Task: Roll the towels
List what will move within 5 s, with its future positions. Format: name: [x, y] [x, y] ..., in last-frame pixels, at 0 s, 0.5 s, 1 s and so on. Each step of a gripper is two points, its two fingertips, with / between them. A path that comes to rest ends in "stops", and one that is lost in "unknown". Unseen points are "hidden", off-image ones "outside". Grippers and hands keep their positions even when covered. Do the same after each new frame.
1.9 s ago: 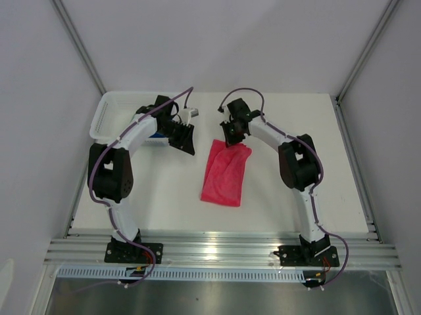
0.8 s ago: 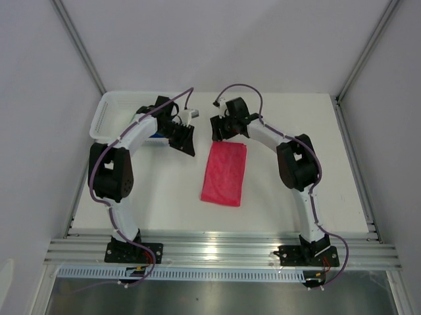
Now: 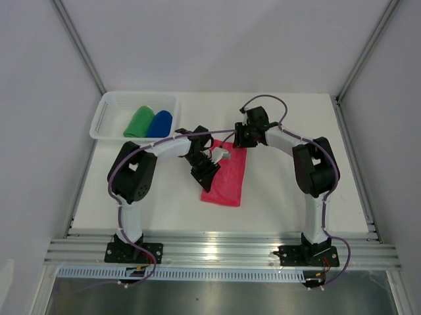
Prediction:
pink towel: [224, 173] [225, 174] [225, 175] [225, 175] [225, 175] [225, 175] [224, 175] [223, 177] [220, 179] [219, 182] [218, 185]
robot's left gripper: [207, 189]/[209, 191] [208, 194]/[210, 196] [208, 194]/[210, 196] [208, 195]/[209, 196] [210, 178]/[211, 184] [211, 196]/[207, 207] [209, 200]/[205, 212] [207, 202]/[207, 202] [205, 205]/[205, 205] stops
robot's right gripper: [234, 147]/[241, 146] [238, 146]/[245, 146] [239, 148]/[242, 148] [243, 144]/[243, 144] [246, 139]/[254, 137] [252, 161]/[261, 155] [251, 166]/[260, 158] [249, 179]/[256, 168] [237, 214]/[237, 199] [232, 207]/[232, 202] [233, 206]/[233, 206]

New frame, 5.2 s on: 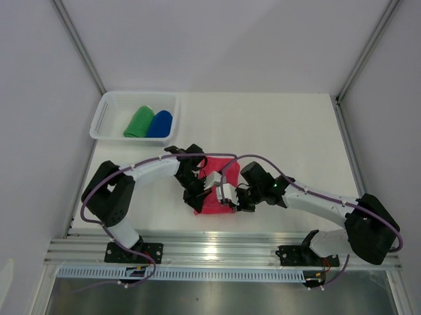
robot's left gripper: [201, 211]/[201, 211] [202, 194]/[203, 200] [204, 198]/[204, 198] [207, 194]/[207, 194] [207, 190]/[207, 191] [206, 184]/[208, 187] [201, 184]/[201, 192] [206, 197]/[204, 206] [205, 189]/[208, 195] [205, 194]/[208, 198] [205, 197]/[205, 197]
robot's right gripper: [232, 210]/[232, 210] [235, 199]/[235, 199] [232, 193]/[232, 193] [234, 196]/[237, 188] [228, 200]/[230, 188] [227, 199]/[228, 195] [227, 198]/[230, 194] [227, 198]/[231, 194] [230, 187]/[235, 181] [231, 194]/[236, 189] [233, 192]/[233, 192]

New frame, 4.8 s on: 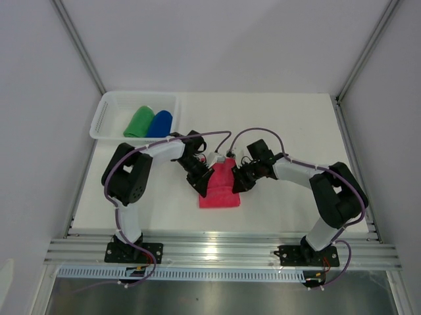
pink towel: [220, 184] [220, 184] [220, 177] [219, 172] [219, 170] [219, 170] [219, 169] [220, 169] [216, 181] [212, 193] [211, 195]
robot's left gripper: [205, 196]/[205, 196] [204, 196]/[204, 196] [205, 172]/[205, 172] [201, 163]/[201, 163] [201, 155]/[205, 159] [203, 144]/[207, 151] [211, 174]/[211, 193] [209, 180]/[208, 191] [203, 193]/[203, 193] [199, 203]/[199, 203] [198, 200]/[197, 204]
robot's right gripper: [233, 191]/[233, 191] [233, 189]/[233, 189] [233, 164]/[233, 164] [231, 157]/[231, 157] [231, 157]/[237, 154] [235, 148]/[244, 144] [238, 168]/[245, 162] [240, 169]/[247, 162] [244, 180]/[248, 169] [226, 203]/[226, 189] [224, 202]/[224, 201]

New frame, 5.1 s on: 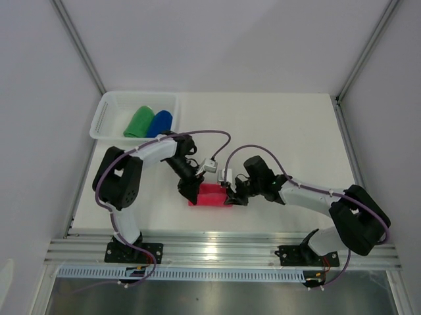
pink towel: [211, 196] [216, 188] [222, 182] [227, 179] [228, 182] [221, 195] [220, 200] stops
robot's left gripper: [198, 198]/[196, 204] [197, 182]/[197, 195] [210, 175]/[207, 196] [209, 156]/[208, 175] [213, 172]/[211, 189] [207, 192]/[207, 192] [203, 200]/[204, 204] [195, 166]/[201, 181] [221, 89]/[226, 108] [220, 197]/[213, 218] [221, 193]/[214, 214]
robot's right gripper: [224, 202]/[224, 202] [228, 196]/[228, 196] [232, 184]/[232, 184] [235, 185]/[235, 185] [235, 189]/[236, 189] [232, 196]/[233, 196] [233, 207]/[233, 207] [233, 203]/[233, 203] [231, 201]/[231, 201] stops

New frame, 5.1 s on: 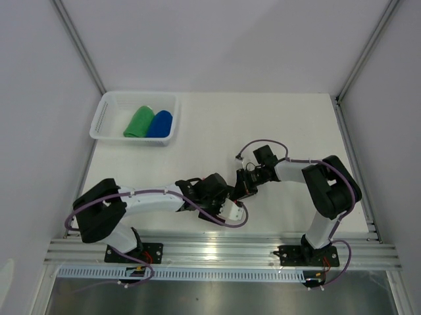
pink towel: [218, 200] [217, 200] [214, 202] [212, 200] [199, 179] [173, 138] [119, 103] [124, 119] [124, 122] stops
robot's left gripper: [220, 192]/[214, 213] [221, 189]/[216, 210] [216, 196]/[213, 206] [215, 197]/[213, 204] [198, 176]/[201, 182] [168, 123]/[173, 127] [113, 100]/[119, 102] [124, 118]/[129, 120] [120, 125]/[130, 127] [115, 120]/[130, 122] [113, 105]/[130, 109]
robot's right gripper: [231, 200]/[231, 200] [230, 200]/[231, 200] [235, 193]/[241, 193] [248, 182]/[254, 182] [251, 179]/[258, 179] [252, 179]/[259, 179] [253, 181]/[260, 181] [253, 179]/[261, 179] [254, 179]/[261, 180] [255, 178]/[262, 178] [257, 176]/[266, 176]

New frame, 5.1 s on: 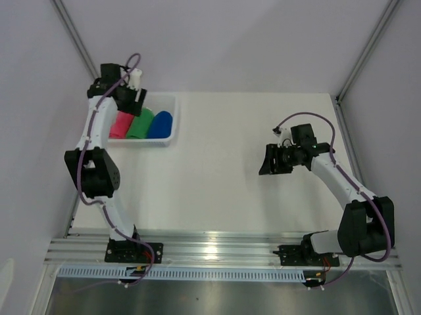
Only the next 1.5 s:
robot's left gripper: [124, 108]/[141, 113] [155, 165]/[168, 178] [152, 192]/[163, 204] [154, 189]/[165, 202]
robot's right gripper: [260, 173]/[269, 173] [275, 160]/[288, 160] [283, 157]/[297, 160] [283, 158]/[297, 162]

